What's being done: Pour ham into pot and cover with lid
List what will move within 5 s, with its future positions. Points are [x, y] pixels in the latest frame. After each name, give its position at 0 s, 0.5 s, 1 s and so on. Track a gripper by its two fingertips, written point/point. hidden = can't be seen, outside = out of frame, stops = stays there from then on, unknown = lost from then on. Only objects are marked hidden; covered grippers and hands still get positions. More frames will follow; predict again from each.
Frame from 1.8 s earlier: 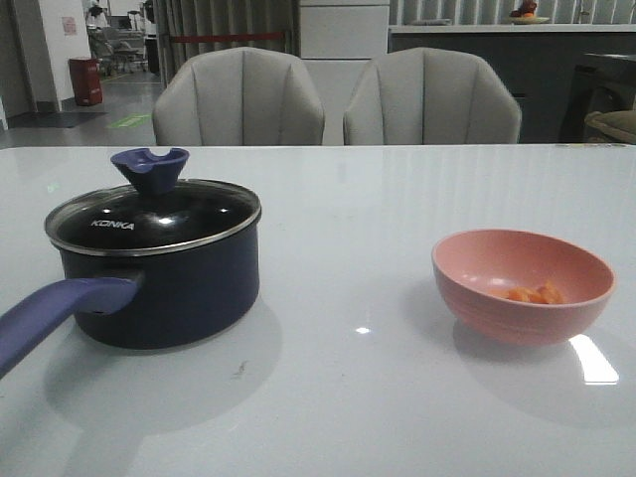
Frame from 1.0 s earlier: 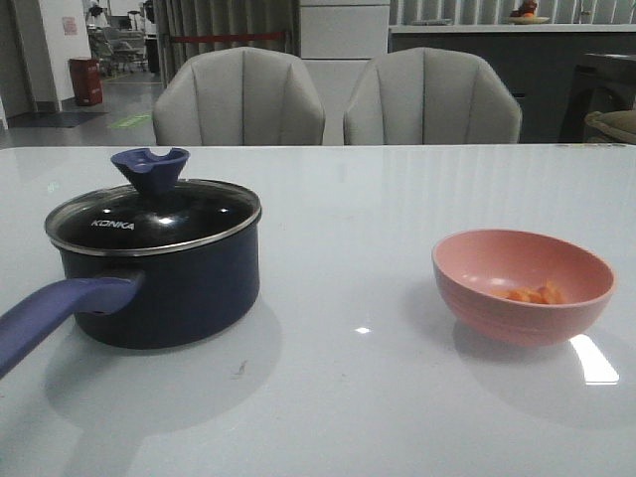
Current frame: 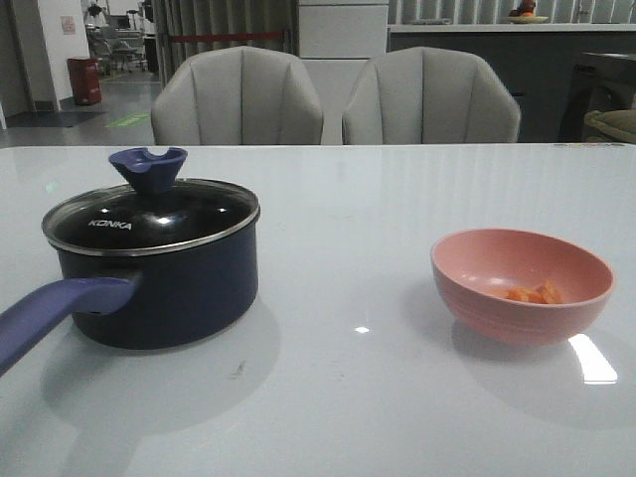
glass lid with blue knob: [153, 209] [153, 209] [153, 209] [153, 209] [153, 209] [153, 209] [153, 209] [153, 209] [155, 208] [156, 202] [78, 129]
left gripper: outside outside outside [31, 60]/[92, 59] [87, 122]/[191, 124] [99, 155]/[205, 161] [105, 179]/[208, 182] [112, 183]/[199, 185] [114, 183]/[199, 185] [114, 176]/[200, 178] [31, 100]/[117, 102]

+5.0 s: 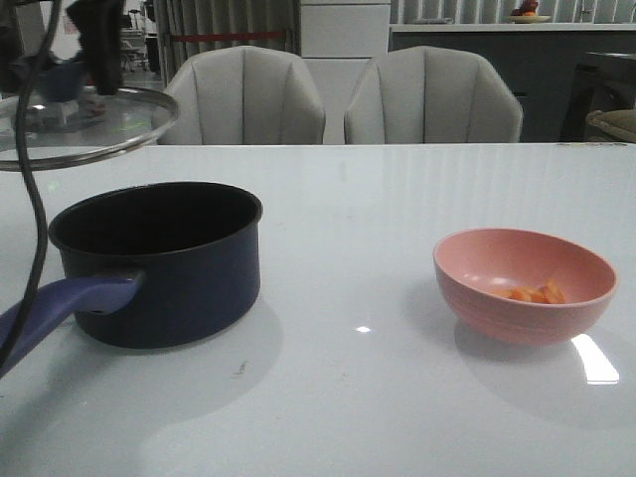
glass lid with blue knob: [70, 121] [10, 208] [5, 244] [8, 288] [12, 286] stops

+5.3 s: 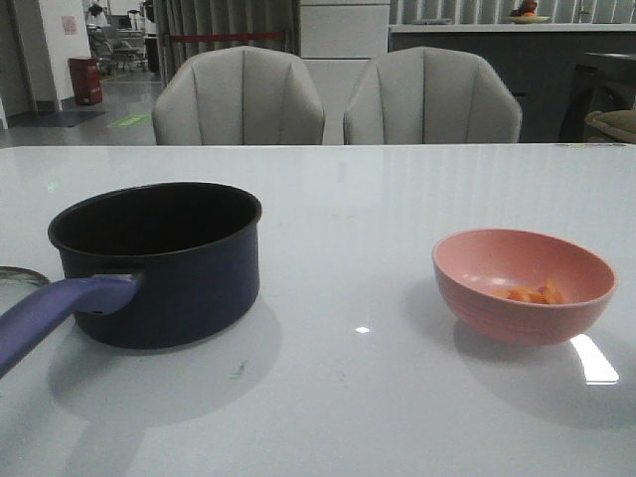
pink bowl: [524, 286] [524, 286] [524, 286] [506, 267] [408, 161] [304, 74] [181, 83] [122, 75] [103, 39] [116, 85] [119, 117]
orange ham slices: [532, 298] [532, 298] [532, 298] [514, 279] [418, 174] [316, 90] [195, 113] [134, 117] [118, 93] [144, 162] hidden
right gripper: outside outside [576, 245]/[631, 243] [555, 274]/[593, 277] [461, 165]/[489, 169] [361, 74]/[381, 78] [237, 75]/[254, 79] [154, 69]/[169, 77] [129, 50]/[142, 62] [150, 126]/[165, 138] [159, 167]/[174, 178]

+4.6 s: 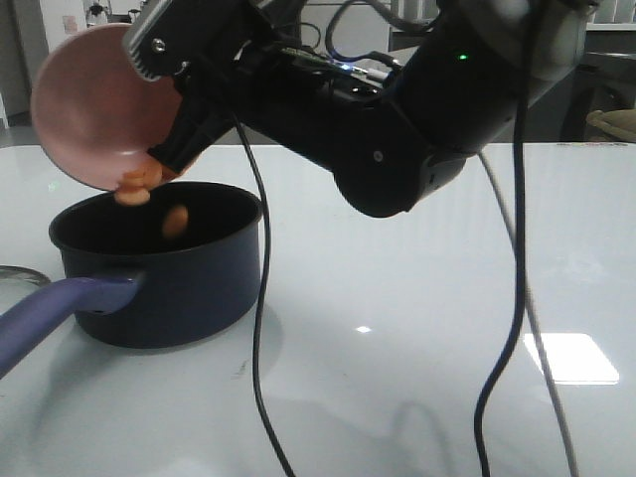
pink bowl: [119, 107] [119, 121] [140, 64] [301, 42] [473, 153] [477, 258] [478, 270] [478, 275] stops
right gripper: [155, 157]/[171, 169] [161, 171]/[176, 181] [152, 58]/[168, 67] [357, 40]/[376, 44] [524, 155]/[543, 158] [528, 256]/[549, 259] [540, 195]/[584, 194] [581, 99]/[624, 95] outside outside outside

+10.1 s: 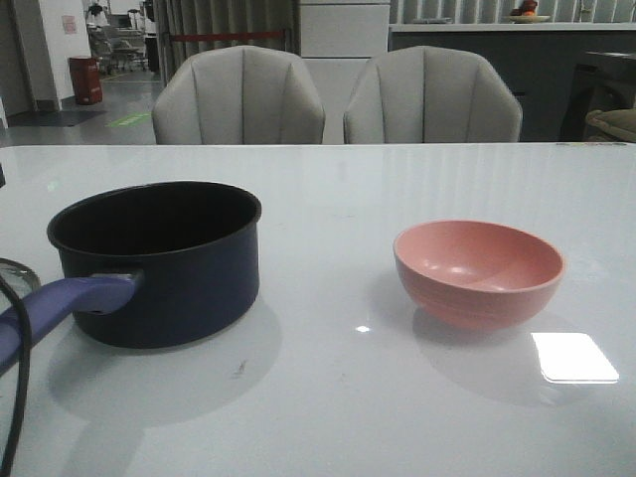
glass lid with blue knob: [13, 281] [36, 209] [59, 136] [92, 160] [126, 186] [141, 201] [151, 201] [144, 199] [137, 204] [142, 207] [142, 207]
left gripper: outside outside [5, 108]/[84, 106] [44, 134]/[121, 131] [84, 160]/[160, 156] [105, 176]/[180, 171] [114, 179]/[188, 174] [108, 176]/[181, 173] [100, 177]/[178, 176] [103, 157]/[184, 154] [68, 47]/[159, 42]

